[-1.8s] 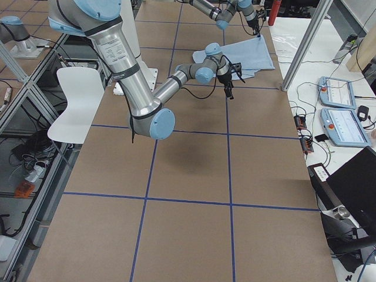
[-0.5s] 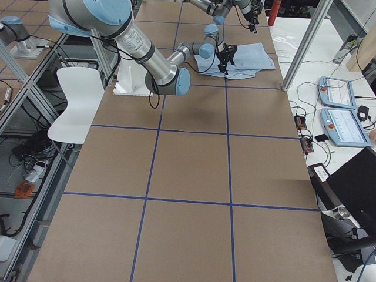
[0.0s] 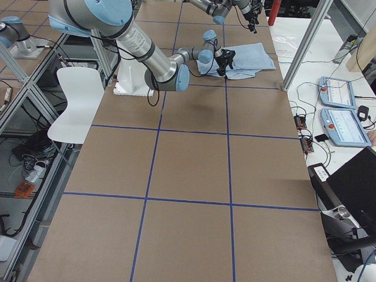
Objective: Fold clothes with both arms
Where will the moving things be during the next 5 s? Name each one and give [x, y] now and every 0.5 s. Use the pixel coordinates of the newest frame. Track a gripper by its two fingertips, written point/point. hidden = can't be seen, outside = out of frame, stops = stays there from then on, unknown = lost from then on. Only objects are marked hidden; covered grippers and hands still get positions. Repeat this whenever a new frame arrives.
light blue shirt: [235, 61] [235, 61] [235, 61] [234, 63] [230, 71] [225, 79] [223, 83] stops
robot's right gripper: [232, 69]/[227, 78] [231, 72]/[226, 80] [230, 74]/[227, 78] [229, 74]/[228, 74] [225, 74]/[225, 74] [216, 88]/[216, 89] [209, 95]/[209, 96] [214, 87]/[211, 96] [221, 79]/[218, 87] [223, 80]/[222, 86] [219, 83]/[219, 87]

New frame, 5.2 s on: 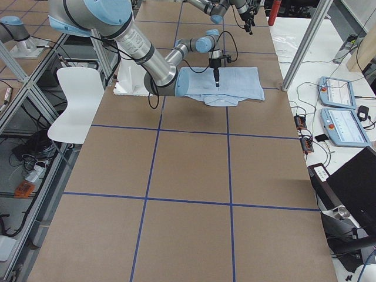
robot's left gripper: [254, 27]/[251, 35] [254, 27]/[251, 35] [254, 27]/[251, 35] [253, 27]/[251, 35] [253, 27]/[250, 35] [253, 27]/[250, 35] [252, 27]/[249, 35] [252, 27]/[249, 35] [245, 30]/[242, 36] [222, 39]/[219, 43] [205, 51]/[203, 55]
robot's right gripper: [217, 83]/[218, 87] [216, 83]/[217, 87] [217, 85]/[218, 90] [218, 87]/[219, 91] [217, 89]/[219, 93] [218, 90]/[220, 93] [220, 99]/[222, 101] [217, 110]/[221, 114] [215, 93]/[217, 101] [210, 86]/[210, 98] [207, 88]/[206, 100]

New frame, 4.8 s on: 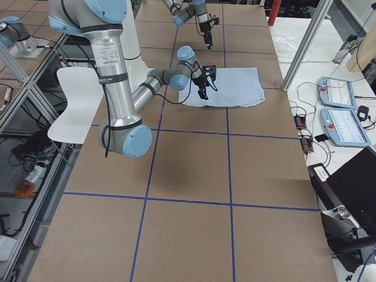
robot's left gripper: [211, 47]/[209, 50] [195, 58]/[194, 62] [186, 66]/[184, 69] [185, 68]/[185, 71] stops
robot's right gripper: [208, 87]/[207, 99] [206, 88]/[205, 100] [205, 88]/[205, 100] [205, 88]/[204, 100] [204, 89]/[203, 100] [202, 88]/[201, 100] [195, 85]/[190, 93] [186, 84]/[179, 91] [186, 85]/[179, 91] stops

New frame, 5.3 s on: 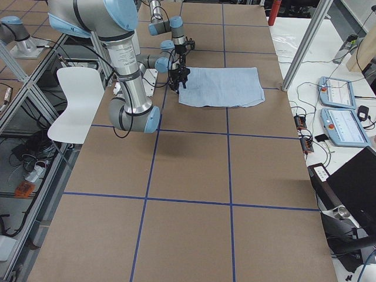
light blue shirt: [221, 88] [221, 88] [215, 85] [209, 81] [204, 79] [208, 79] [211, 81] [214, 83] stops
robot's left gripper: [185, 71]/[185, 71] [185, 71]/[185, 71] [185, 69]/[185, 69] [180, 56]/[180, 56] [179, 42]/[179, 42] [198, 40]/[198, 40] [212, 46]/[212, 46] [222, 55]/[222, 55] [225, 60]/[225, 60] [226, 58]/[226, 61] [227, 53]/[226, 60]
robot's right gripper: [185, 89]/[179, 94] [182, 91]/[182, 92] [184, 88]/[184, 88] [183, 71]/[182, 71] [180, 59]/[180, 60] [196, 58]/[195, 58] [214, 64]/[214, 64] [227, 70]/[227, 70] [230, 75]/[230, 75] [233, 73]/[232, 76] [233, 69]/[231, 78]

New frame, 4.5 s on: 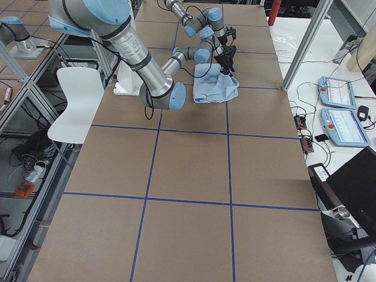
robot's left gripper: [227, 58]/[227, 61] [226, 53]/[226, 60] [225, 58]/[224, 66] [232, 62]/[231, 70] [243, 51]/[241, 58] [242, 42]/[239, 49] stops
robot's right gripper: [233, 72]/[232, 76] [233, 69]/[230, 79] [232, 71]/[230, 81] [232, 73]/[229, 83] [233, 73]/[231, 84] [233, 79]/[232, 86] [231, 83]/[230, 89] [231, 82]/[231, 88] [234, 81]/[232, 87] [234, 83]/[232, 87] [233, 84]/[233, 84]

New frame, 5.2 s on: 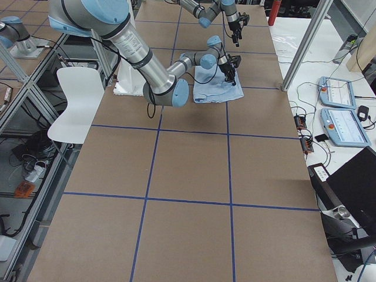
robot's left gripper: [241, 40]/[238, 47] [241, 40]/[238, 47] [239, 39]/[236, 46] [235, 27]/[231, 34] [237, 2]/[231, 10] outside outside outside outside outside outside
robot's right gripper: [235, 85]/[235, 85] [237, 86]/[236, 88] [239, 78]/[237, 86] [244, 80]/[245, 90] [241, 99]/[247, 111] [222, 145]/[227, 162] [204, 170]/[206, 189] [198, 179]/[199, 199] [197, 181]/[198, 201] stops

